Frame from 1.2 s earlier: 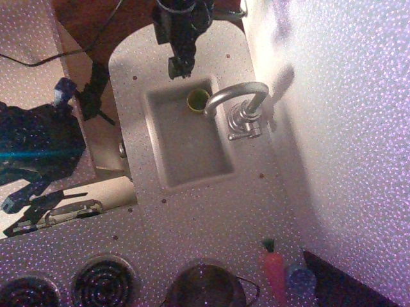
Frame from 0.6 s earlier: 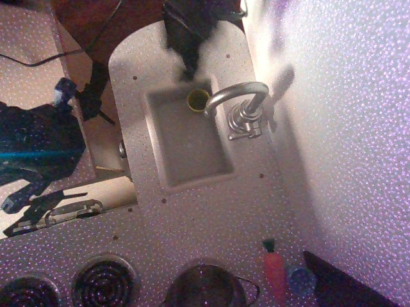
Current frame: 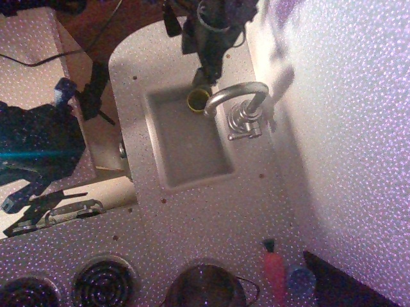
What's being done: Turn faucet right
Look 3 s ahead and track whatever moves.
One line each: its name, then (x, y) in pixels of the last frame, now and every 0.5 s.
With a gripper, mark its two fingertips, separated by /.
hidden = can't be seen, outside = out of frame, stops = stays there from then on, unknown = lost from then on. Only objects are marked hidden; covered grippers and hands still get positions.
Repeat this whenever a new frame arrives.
silver curved faucet: (240, 100) (243, 108) (248, 116) stops
black robot gripper: (209, 86)/(215, 84) (226, 98)/(232, 97) (247, 121)/(253, 120) (241, 132)/(252, 129) (221, 133)/(241, 127) (204, 132)/(228, 125) (198, 128)/(211, 126)

